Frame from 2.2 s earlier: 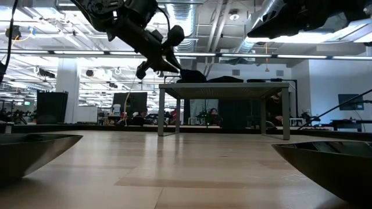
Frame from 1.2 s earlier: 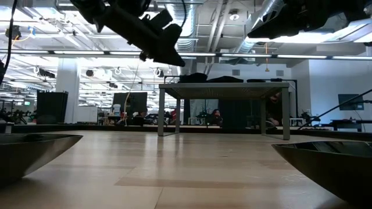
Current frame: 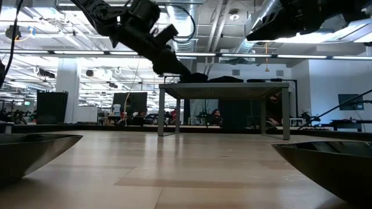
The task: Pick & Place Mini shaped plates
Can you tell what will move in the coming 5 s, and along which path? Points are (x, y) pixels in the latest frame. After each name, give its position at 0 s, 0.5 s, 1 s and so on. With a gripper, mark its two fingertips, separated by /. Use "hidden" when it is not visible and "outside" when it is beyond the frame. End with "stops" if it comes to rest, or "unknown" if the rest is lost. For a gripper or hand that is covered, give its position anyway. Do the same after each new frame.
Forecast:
small metal plate: (192, 78) (192, 79) (192, 79) (189, 79) (186, 79) (184, 80) stops
robot's left gripper: (189, 71)/(190, 73) (191, 75)/(191, 76) (191, 76)/(191, 76) (196, 67)/(196, 67) (190, 72)/(190, 72) (195, 66)/(197, 67) (190, 69)/(192, 71) (190, 71)/(192, 73) (188, 75)/(190, 76) stops

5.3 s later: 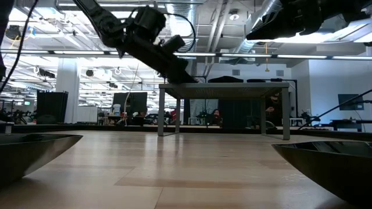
small metal plate: (20, 155) (20, 155) (20, 155) (20, 155) (20, 155) (20, 155) (20, 155) (20, 155) (20, 155) (26, 154) (48, 140)
robot's left gripper: (193, 81)/(193, 81) (198, 56)/(198, 56) (167, 71)/(167, 71) (166, 77)/(166, 77) (174, 82)/(174, 82) (175, 80)/(175, 80) (181, 70)/(181, 70) (193, 52)/(193, 52) (117, 40)/(108, 23) (17, 151)/outside (54, 129)/(53, 128)

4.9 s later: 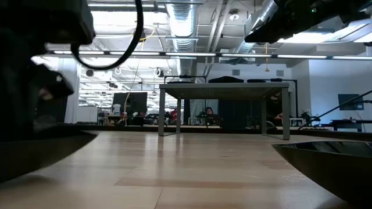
small metal plate: (31, 153) (115, 89) (176, 52) (183, 73) (181, 80) stops
robot's left gripper: (18, 153)/(14, 152) (168, 49)/(169, 49) (167, 54)/(167, 54) (176, 73)/(176, 73) (174, 74)/(175, 74) (202, 53)/(202, 49) (202, 21)/(197, 19) (202, 19)/(198, 16) stops
robot's right gripper: (246, 39)/(245, 40) (245, 37)/(244, 38) (246, 38)/(245, 39) (245, 41)/(244, 42) (245, 41)/(244, 42) (245, 41)/(244, 42) (245, 40)/(244, 42) (248, 30)/(246, 32) outside outside outside

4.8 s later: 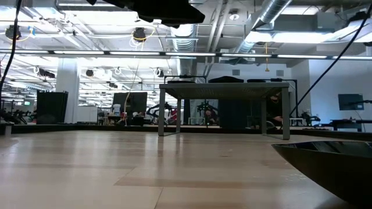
small metal plate: (344, 170) (344, 170) (344, 170) (360, 118) (358, 150) (358, 154) (357, 154) (347, 138) (333, 111) (282, 72) (250, 45)
robot's left gripper: (203, 18)/(198, 16) (202, 20)/(198, 17) (201, 22)/(197, 19) (202, 21)/(197, 18) (202, 21)/(197, 18) (201, 19)/(196, 16) (201, 20)/(196, 16) (201, 19)/(196, 15) outside (237, 6)/outside (240, 28)/(235, 26)
robot's right gripper: outside outside outside outside outside outside outside outside outside (329, 54)/(328, 54) (281, 24)/(281, 24)

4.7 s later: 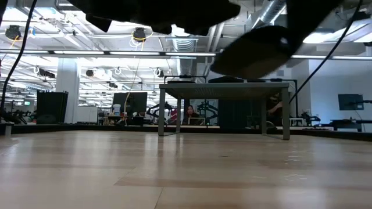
small metal plate: (252, 53) (249, 40) (245, 34) (245, 40) (244, 49) (216, 26) (196, 49) (180, 68) (184, 71) (183, 76) (182, 80)
robot's left gripper: (238, 7)/(224, 1) (239, 27)/(234, 25) (237, 28)/(236, 28) (237, 29)/(236, 29) (237, 38)/(237, 38) (223, 20)/(223, 20) (181, 56)/(181, 56) (185, 64)/(186, 65) (187, 68)/(187, 68) (185, 71)/(185, 72) (189, 40)/(191, 42)
robot's right gripper: (297, 47)/(296, 47) (283, 24)/(282, 24) (283, 27)/(281, 27) (286, 30)/(273, 31) outside (310, 43)/(309, 43) (305, 29)/(302, 34) (298, 14)/(292, 18) (287, 22)/(282, 24) stops

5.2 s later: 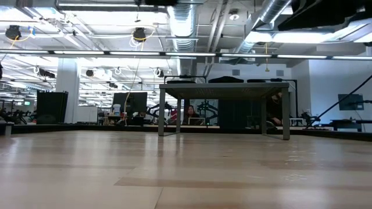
robot's left gripper: (179, 8)/(181, 7) (117, 8)/(116, 2) (94, 14)/(92, 8) (100, 45)/(99, 39) stops
robot's right gripper: (286, 25)/(281, 26) outside (313, 10)/(306, 15) (303, 29)/(298, 34) (297, 43)/(293, 47) stops

